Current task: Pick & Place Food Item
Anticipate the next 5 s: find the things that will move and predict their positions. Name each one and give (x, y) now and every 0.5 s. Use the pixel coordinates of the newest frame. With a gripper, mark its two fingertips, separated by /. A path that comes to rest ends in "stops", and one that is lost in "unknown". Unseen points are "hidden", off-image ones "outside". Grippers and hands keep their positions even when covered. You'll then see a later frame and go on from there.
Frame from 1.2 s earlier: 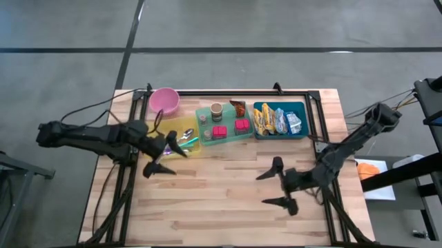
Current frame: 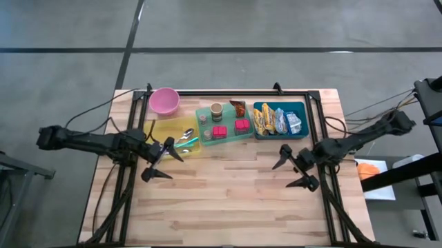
robot's right gripper: (284, 186)/(271, 170) (292, 187)/(279, 170) (298, 192)/(283, 177) (297, 193)/(282, 178) (297, 193)/(282, 177) (288, 185)/(278, 168) stops

